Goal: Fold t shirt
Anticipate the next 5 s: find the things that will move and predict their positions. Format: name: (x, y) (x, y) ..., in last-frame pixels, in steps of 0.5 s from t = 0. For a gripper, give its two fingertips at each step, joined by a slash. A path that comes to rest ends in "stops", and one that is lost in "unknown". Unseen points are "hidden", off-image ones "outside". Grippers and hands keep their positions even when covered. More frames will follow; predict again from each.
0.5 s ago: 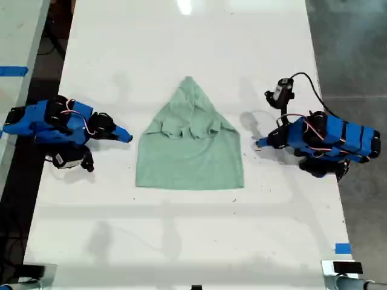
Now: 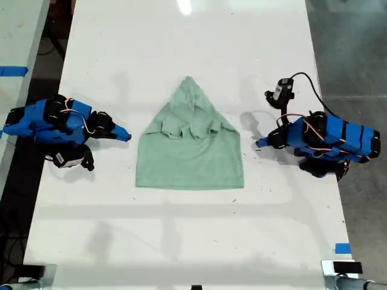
green t-shirt: (189, 147) (189, 147) (189, 147) (190, 147) (190, 147) (191, 147) (186, 146) (182, 145) stops
robot's left gripper: (131, 139)/(131, 139) (131, 139)/(131, 139) (131, 139)/(131, 139) (131, 139)/(131, 139) (131, 139)/(131, 139) (131, 140)/(131, 140) (131, 140)/(131, 140) (131, 140)/(131, 140) (131, 135)/(132, 135) (133, 129)/(133, 129) (133, 129)/(133, 129)
robot's right gripper: (262, 143)/(260, 144) (262, 143)/(260, 144) (259, 139)/(257, 138) (257, 142)/(252, 142) (242, 155)/(237, 155) (238, 145)/(236, 145) (198, 148)/(197, 149) (196, 154)/(186, 158) (241, 130)/(241, 130) (264, 137)/(263, 137) (263, 136)/(261, 136)

